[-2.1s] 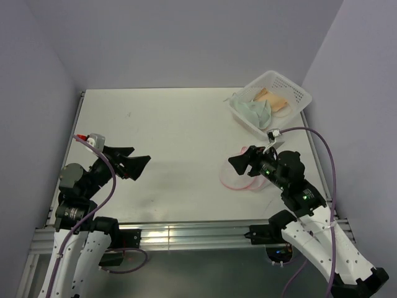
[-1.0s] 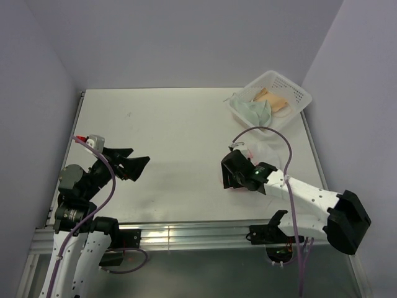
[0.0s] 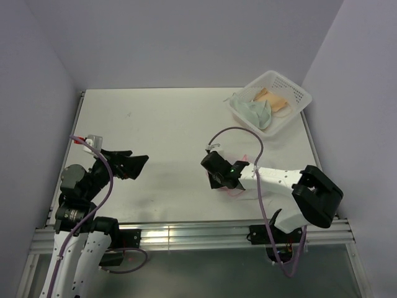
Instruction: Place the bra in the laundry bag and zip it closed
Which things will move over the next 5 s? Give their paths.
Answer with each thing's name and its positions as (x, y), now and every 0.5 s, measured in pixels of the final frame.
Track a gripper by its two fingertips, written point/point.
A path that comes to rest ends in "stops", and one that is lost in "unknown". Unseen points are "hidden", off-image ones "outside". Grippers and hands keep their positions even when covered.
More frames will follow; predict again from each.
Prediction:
white mesh laundry bag with pink trim: (238, 176) (184, 165) (168, 159) (182, 161) (182, 161) (176, 160) (173, 163) (179, 167) stops
robot's left gripper: (131, 151)/(147, 155) (122, 157)/(136, 153) (128, 161)/(140, 156) (152, 175)/(165, 171) (165, 171)/(165, 171) (148, 159)/(148, 159) (141, 160)/(142, 160) (133, 160)/(148, 154) (131, 148)/(148, 147) (136, 152)/(152, 155) (136, 153)/(153, 155)
robot's right gripper: (214, 182)/(214, 182) (173, 150)/(173, 150) (191, 152)/(191, 152) (200, 152)/(200, 152) (198, 155)/(198, 155) (202, 161)/(202, 161) (203, 167)/(208, 168) (229, 137)/(238, 138) (254, 112)/(262, 115) (246, 108)/(258, 110) (245, 106)/(252, 107)

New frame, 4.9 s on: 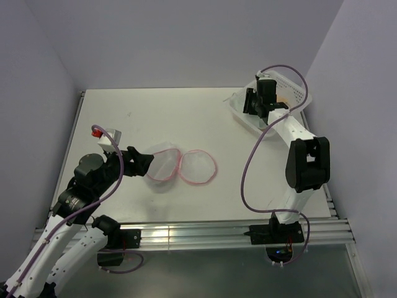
mint green bra: (252, 112) (252, 112) (252, 112) (252, 110) (256, 89) (220, 114) (212, 122) (210, 123) (210, 118) (203, 120) (194, 143)
robot's left gripper: (136, 153)/(153, 155) (137, 153)/(153, 155) (137, 153)/(153, 155) (138, 153)/(154, 156) (145, 152)/(161, 155) (176, 148)/(190, 154) (185, 143)/(205, 150) (189, 135)/(209, 144) (201, 132)/(203, 134) (194, 124)/(194, 124) (190, 132)/(190, 132)
robot's right gripper: (245, 108)/(253, 109) (246, 102)/(253, 102) (243, 109)/(249, 110) (248, 105)/(248, 105) (263, 71)/(263, 71) (229, 91)/(229, 91) (212, 104)/(212, 104) (215, 103)/(215, 103) (217, 102)/(217, 102) (221, 108)/(221, 108) (215, 135)/(231, 131)

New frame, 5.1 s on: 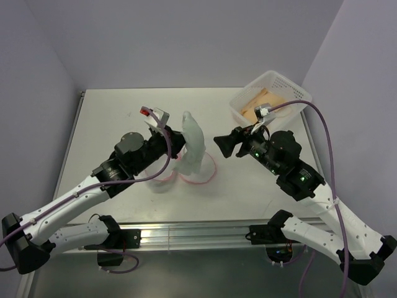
mint green bra: (192, 146) (192, 182) (181, 202) (181, 198) (181, 192) (183, 178) (190, 153) (187, 148) (186, 148) (181, 148) (175, 161)
robot's left gripper: (189, 135)/(189, 135) (185, 171)/(185, 171) (178, 191)/(178, 191) (174, 189)/(174, 189) (169, 172)/(171, 177) (139, 138)/(150, 140) (140, 156)/(152, 154) (144, 156)/(154, 154) (151, 154)/(151, 154) (156, 154)/(156, 154) (156, 153)/(156, 153)
robot's right gripper: (214, 138)/(231, 131) (201, 168)/(208, 146) (193, 198)/(186, 173) (185, 209)/(178, 189) (179, 194)/(179, 193) (184, 181)/(184, 180) (188, 153)/(188, 153) (184, 144)/(184, 144) (183, 143)/(184, 143) (178, 138)/(178, 138) (166, 155)/(166, 155)

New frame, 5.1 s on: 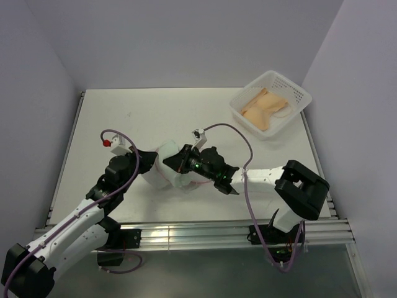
white mesh laundry bag with pink trim: (178, 167) (180, 168) (182, 169) (184, 169) (184, 169) (186, 165) (188, 159) (189, 156) (187, 162) stops
mint green bra: (173, 165) (176, 173) (175, 173) (175, 173) (175, 173) (180, 169) (186, 166) (188, 165) (184, 172) (185, 174) (180, 171)
robot's left gripper: (156, 153)/(156, 153) (162, 155)/(162, 155) (162, 159)/(162, 159) (161, 163)/(161, 163) (159, 164)/(159, 164) (159, 166)/(159, 166) (159, 165)/(159, 165) (161, 153)/(161, 153) (160, 161)/(160, 161) (160, 161)/(160, 161) (159, 167)/(159, 167)
robot's right gripper: (164, 161)/(164, 161) (159, 170)/(159, 170) (160, 158)/(161, 158) (163, 163)/(180, 163) (206, 154)/(214, 155) (215, 164)/(222, 166) (219, 162)/(219, 162) (218, 140)/(218, 140) (207, 140)/(207, 140) (208, 138)/(208, 138) (216, 150)/(216, 150)

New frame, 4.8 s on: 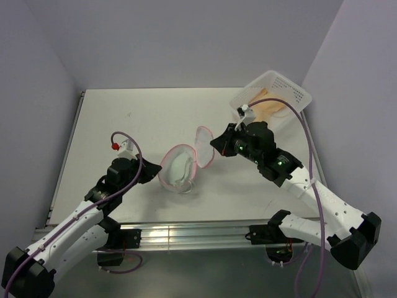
white mesh laundry bag with pink trim: (185, 161) (193, 169) (192, 169) (192, 169) (192, 169) (191, 169) (191, 169) (191, 169) (191, 170) (190, 171) (188, 171)
robot's right gripper: (212, 142)/(212, 142) (210, 155)/(225, 153) (196, 190)/(204, 187) (190, 188)/(199, 186) (187, 183)/(196, 181) (189, 178)/(189, 178) (189, 184)/(189, 184) (173, 166)/(173, 166) (165, 181)/(174, 177) (176, 157)/(194, 151) (222, 168)/(232, 169)

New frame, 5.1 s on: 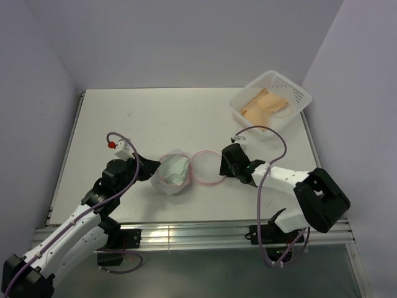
white mesh laundry bag with pink trim: (187, 171) (187, 168) (179, 153) (176, 169) (176, 174) stops
mint green bra: (174, 172) (175, 171) (174, 165) (164, 175) (161, 178) stops
beige bra: (265, 109) (265, 109) (265, 109) (265, 109) (265, 109) (265, 109) (265, 109) (264, 109) (262, 109) (246, 131) (241, 169)
robot's left gripper: (159, 162)/(159, 162) (159, 161)/(159, 161) (151, 150)/(151, 150) (146, 160)/(146, 160) (138, 165)/(146, 162) (126, 150)/(138, 149) (126, 152)/(139, 153) (126, 152)/(139, 153) (126, 152)/(139, 152) (137, 154)/(149, 155) (178, 161)/(189, 162)
robot's right gripper: (222, 169)/(231, 170) (224, 157)/(224, 157) (209, 142)/(209, 142) (210, 158)/(210, 158) (237, 116)/(248, 120) (252, 100)/(266, 108) (251, 110)/(265, 118) (257, 113)/(260, 115) (266, 96)/(266, 96) (257, 125)/(258, 125) (251, 158)/(267, 163)

